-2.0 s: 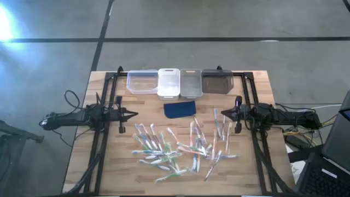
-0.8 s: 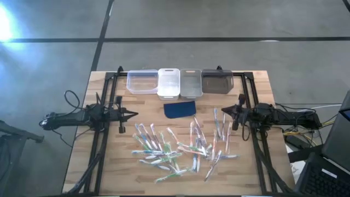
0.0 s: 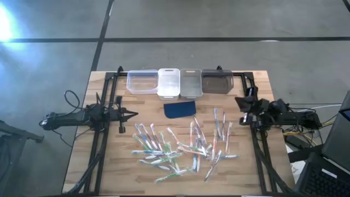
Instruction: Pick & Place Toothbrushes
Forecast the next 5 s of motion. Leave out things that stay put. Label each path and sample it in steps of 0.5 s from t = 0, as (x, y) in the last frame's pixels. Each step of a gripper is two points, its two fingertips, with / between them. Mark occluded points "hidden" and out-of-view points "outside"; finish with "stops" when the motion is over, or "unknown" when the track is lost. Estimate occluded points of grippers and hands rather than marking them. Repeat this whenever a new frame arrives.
blue wrapped toothbrush: (218, 123) (218, 123) (218, 123) (218, 123) (218, 123) (218, 123) (218, 123) (218, 123) (218, 123) (218, 123) (217, 115)
robot's right gripper: (235, 97)/(235, 97) (228, 89)/(228, 89) (205, 88)/(205, 88) (212, 97)/(212, 97) (218, 108)/(218, 108) (217, 117)/(220, 116) (214, 120)/(220, 118) (213, 121)/(219, 120) (215, 123)/(219, 122) (215, 122)/(216, 122) (214, 122)/(214, 122)

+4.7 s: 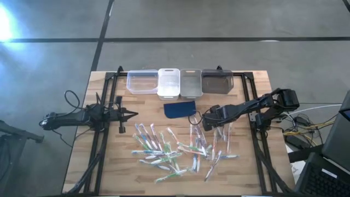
blue wrapped toothbrush: (218, 123) (216, 110) (215, 97) (218, 85) (219, 79) (219, 78) (219, 79) (219, 81) (218, 83) stops
robot's right gripper: (215, 122)/(216, 122) (210, 119)/(211, 119) (212, 96)/(213, 95) (217, 83)/(217, 82) (218, 79)/(218, 78) (218, 80)/(218, 79) (217, 81)/(217, 81) (216, 83)/(216, 83) (214, 84)/(214, 84) (213, 84)/(214, 82) (212, 84)/(214, 79)

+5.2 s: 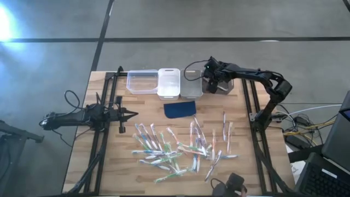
robot's right gripper: (211, 81)/(214, 76) (216, 77)/(219, 74) (221, 85)/(222, 84) (216, 95)/(216, 94) (209, 111)/(211, 109) (198, 125)/(201, 123) (197, 136)/(198, 135) (198, 143)/(201, 141) (198, 143)/(203, 140) (201, 143)/(206, 139) (199, 143)/(203, 141)

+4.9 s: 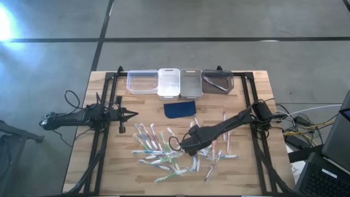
gray wrapped toothbrush: (200, 142) (200, 143) (199, 144) (199, 143) (197, 134) (194, 120) (192, 99) (192, 86) (192, 81) stops
robot's right gripper: (199, 143)/(203, 141) (200, 145)/(203, 143) (200, 145)/(202, 144) (200, 144)/(201, 144) (199, 133)/(199, 132) (197, 123)/(198, 122) (192, 98)/(193, 98) (193, 84)/(193, 84) (192, 79)/(192, 79) (192, 79)/(193, 79) (189, 82)/(189, 82)

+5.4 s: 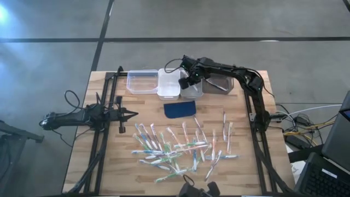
robot's right gripper: (191, 84)/(191, 84) (191, 86)/(191, 86) (191, 87)/(192, 87) (190, 88)/(192, 87) (189, 88)/(193, 86) (189, 82)/(193, 80) (194, 84)/(195, 83) (204, 102)/(204, 102) (216, 122)/(216, 122) (228, 130)/(228, 130) (233, 130)/(234, 130)

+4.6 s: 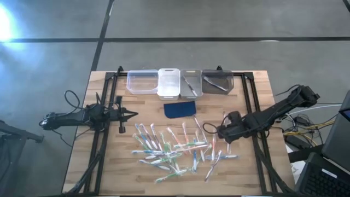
orange wrapped toothbrush: (229, 137) (229, 137) (229, 137) (230, 137) (231, 135) (231, 131) (224, 123) (213, 117) (199, 117) (190, 119) (185, 119)
robot's right gripper: (229, 130)/(229, 130) (234, 130)/(235, 130) (228, 130)/(234, 130) (229, 130)/(234, 131) (234, 130)/(234, 130) (233, 127)/(234, 127) (220, 115)/(220, 115) (208, 109)/(208, 109) (193, 109)/(193, 109) (176, 109)/(176, 109) (168, 112)/(168, 112)

